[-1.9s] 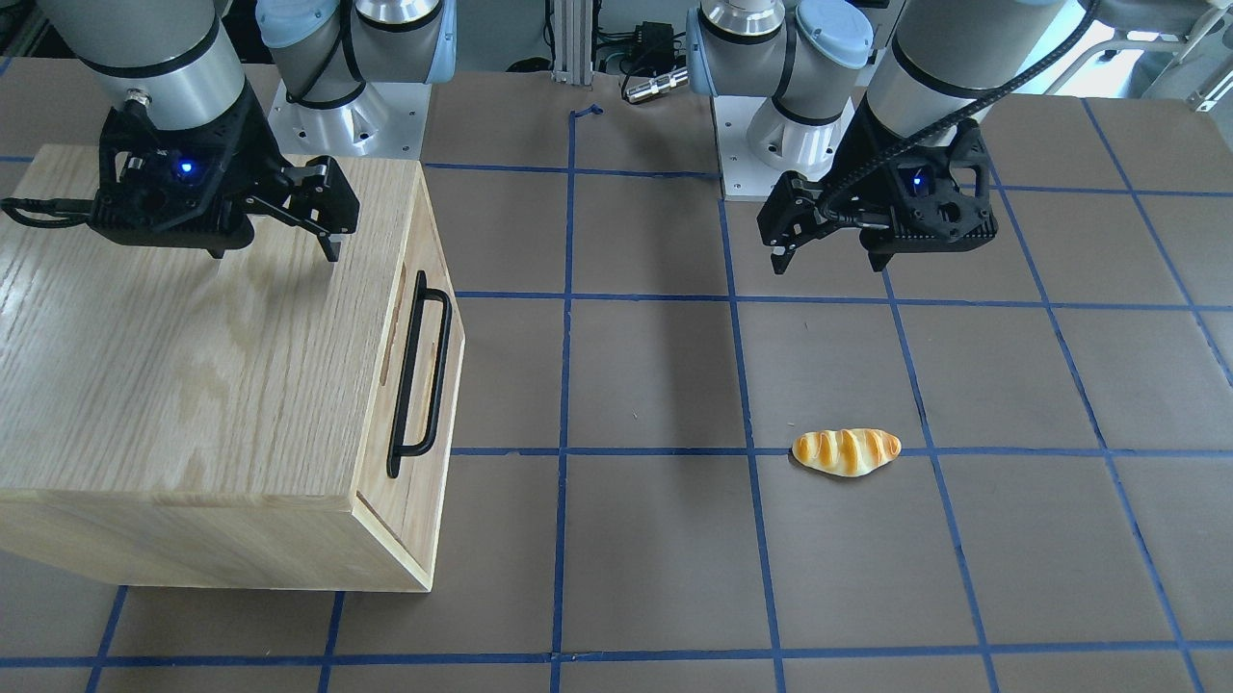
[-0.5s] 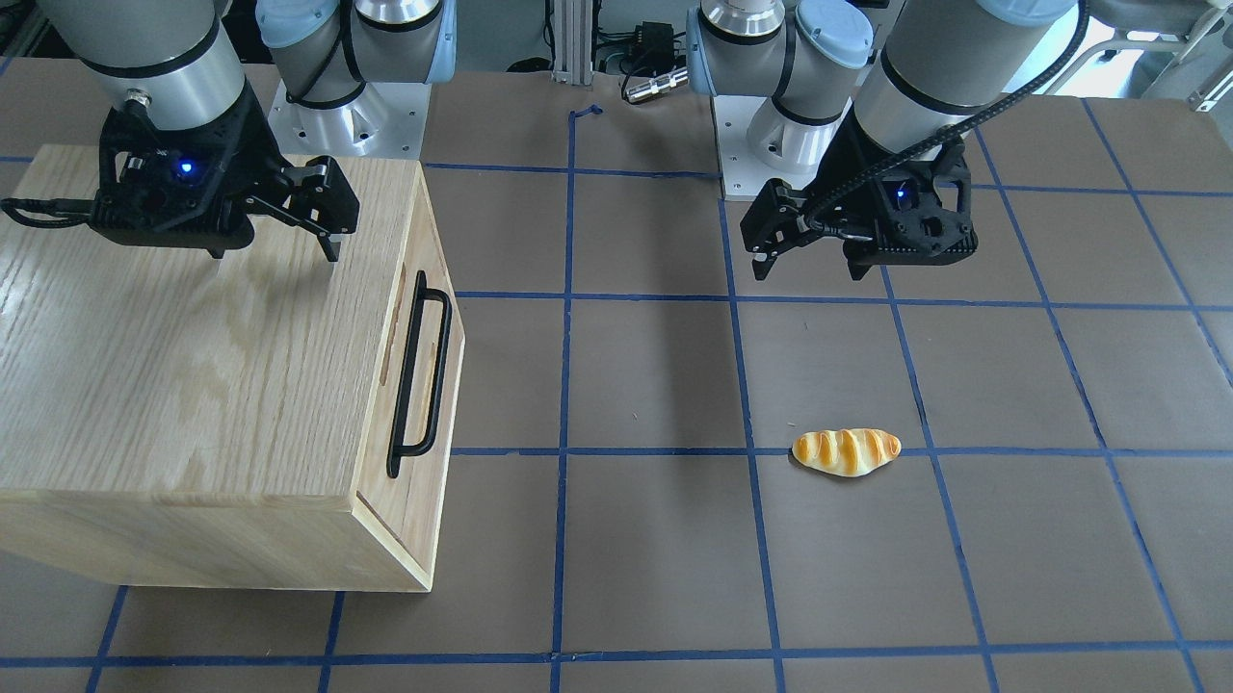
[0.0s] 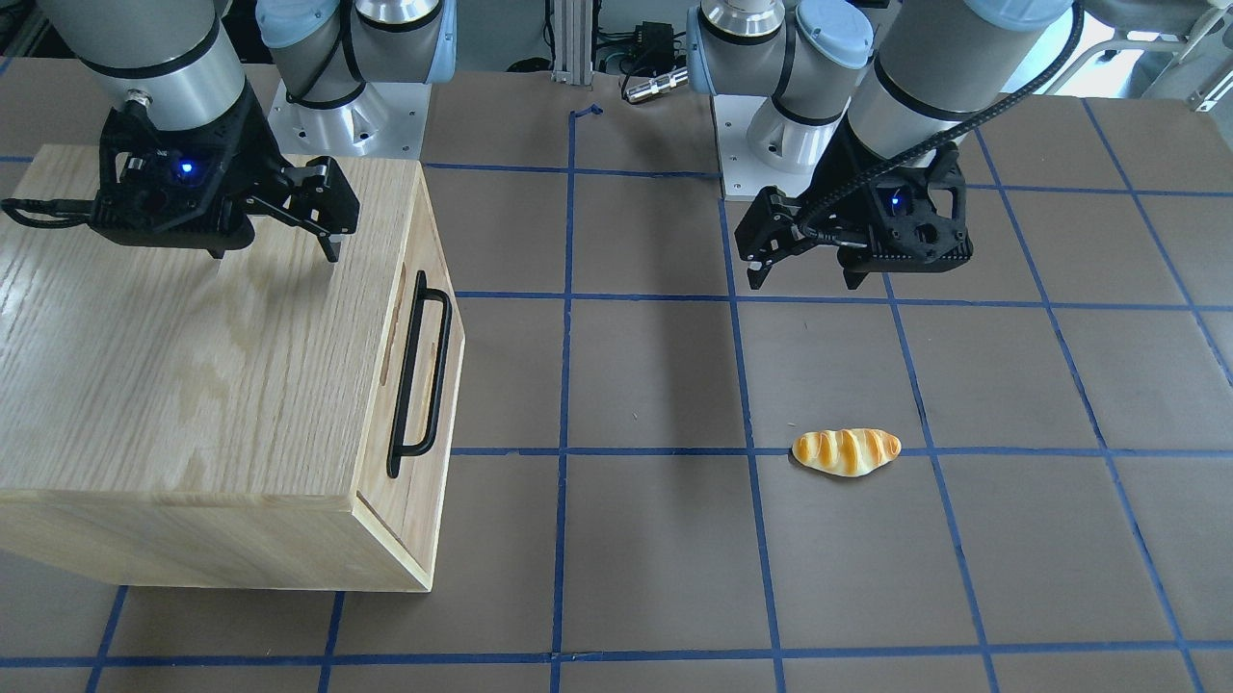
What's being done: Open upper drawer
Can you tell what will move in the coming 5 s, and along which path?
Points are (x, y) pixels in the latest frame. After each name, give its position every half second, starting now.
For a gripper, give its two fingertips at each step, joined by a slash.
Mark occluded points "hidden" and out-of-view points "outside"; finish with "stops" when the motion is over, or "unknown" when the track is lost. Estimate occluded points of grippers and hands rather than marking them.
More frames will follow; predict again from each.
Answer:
robot's left gripper: (838, 275)/(749, 277) (771, 303)/(681, 304) (675, 345)/(588, 341) (610, 364)/(525, 360) (556, 355)/(470, 350) (531, 349)/(446, 341) (523, 345)/(438, 337) (521, 345)/(436, 337) (517, 346)/(432, 337) (506, 360)/(422, 349) (514, 366)/(431, 356)

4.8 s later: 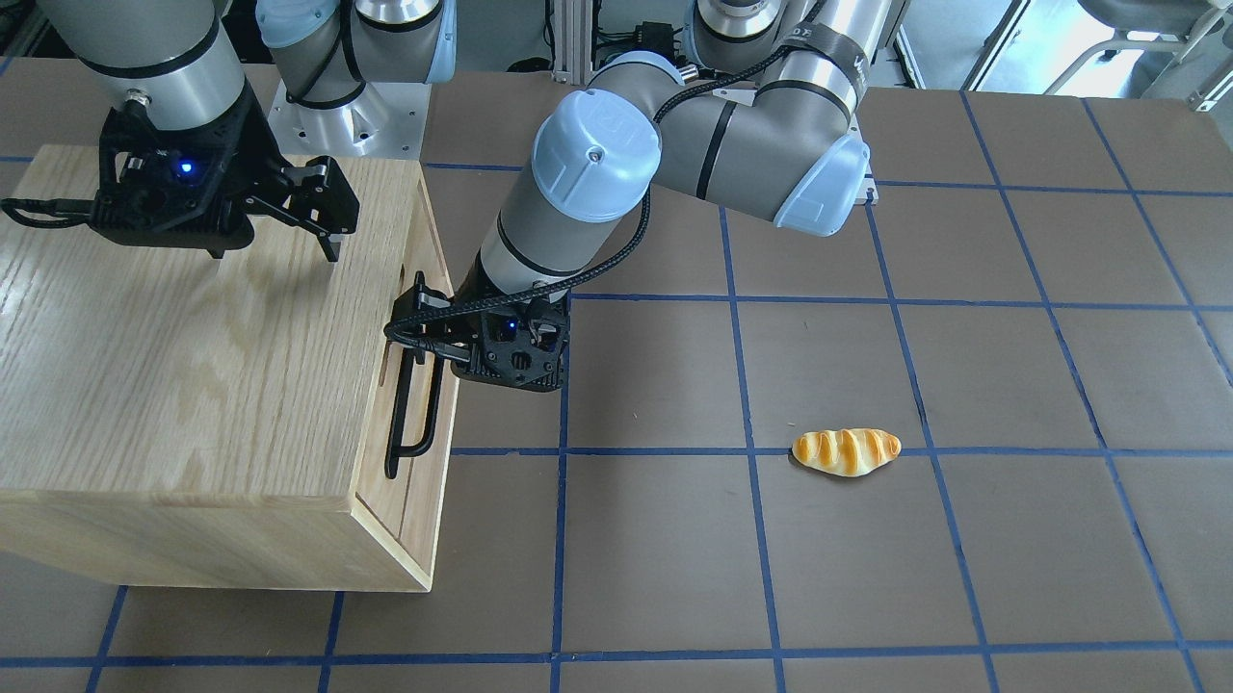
wooden upper drawer with black handle: (254, 366) (256, 366) (258, 366) (258, 366) (258, 366) (266, 366) (279, 366) (295, 366) (314, 366) (337, 366) (355, 366)
robot's left gripper: (507, 363)/(424, 353) (518, 365)/(435, 356) (519, 344)/(433, 335) (521, 345)/(435, 339) (521, 351)/(437, 347) (535, 360)/(451, 357) (546, 357)/(460, 355) (566, 360)/(480, 360) (587, 365)/(502, 367) (612, 367)/(527, 370) (635, 369)/(549, 373)

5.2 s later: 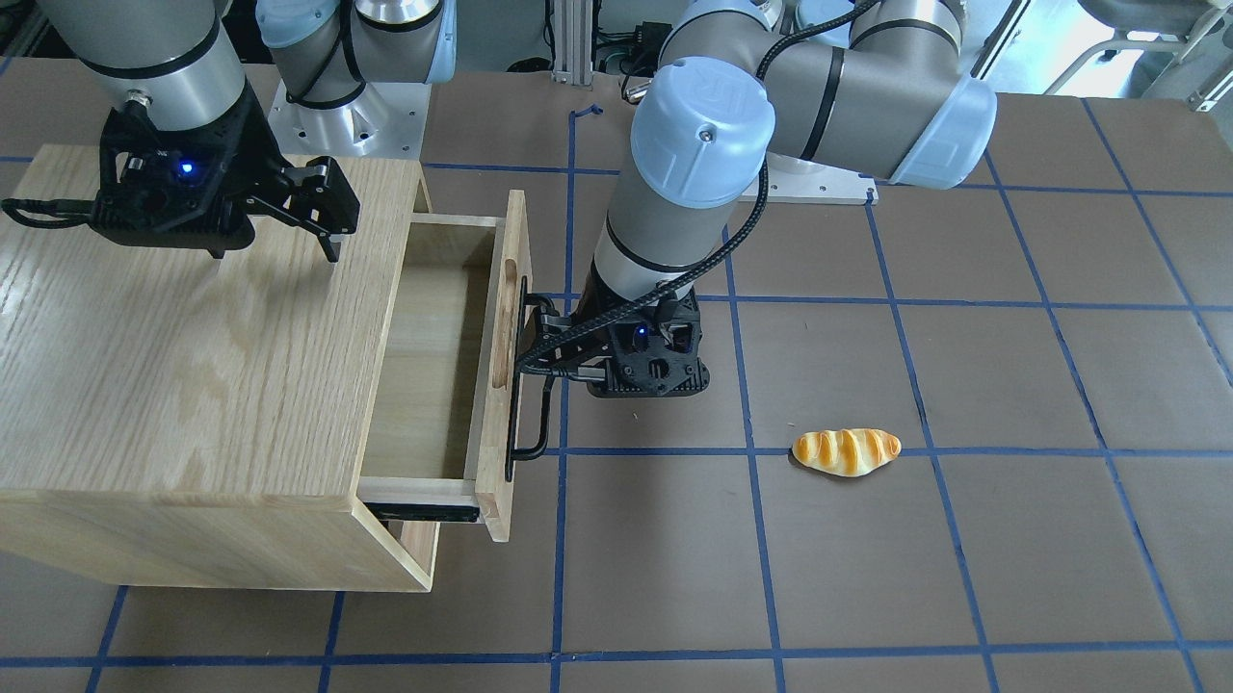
wooden upper drawer with black handle: (360, 366) (360, 366) (360, 366) (360, 366) (360, 366) (364, 366) (372, 366) (381, 366) (392, 366) (407, 366) (427, 367)
robot's left gripper: (645, 367)/(559, 371) (657, 360)/(571, 364) (643, 361)/(558, 364) (637, 362)/(552, 365) (633, 367)/(549, 370) (635, 369)/(551, 372) (643, 371)/(559, 375) (653, 373)/(569, 377) (664, 372)/(578, 376) (681, 375)/(595, 379) (696, 374)/(611, 378)

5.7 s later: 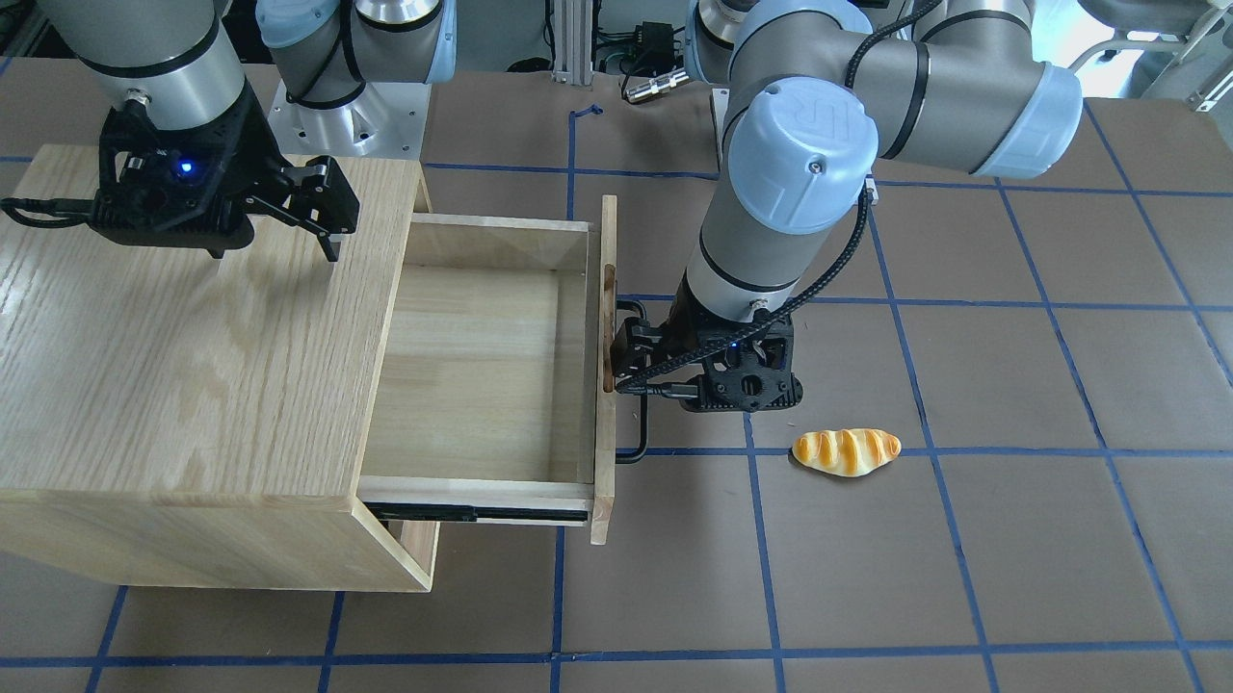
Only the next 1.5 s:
robot's left gripper: (727, 371)/(642, 375) (748, 342)/(661, 347) (849, 308)/(753, 315) (947, 277)/(849, 281)

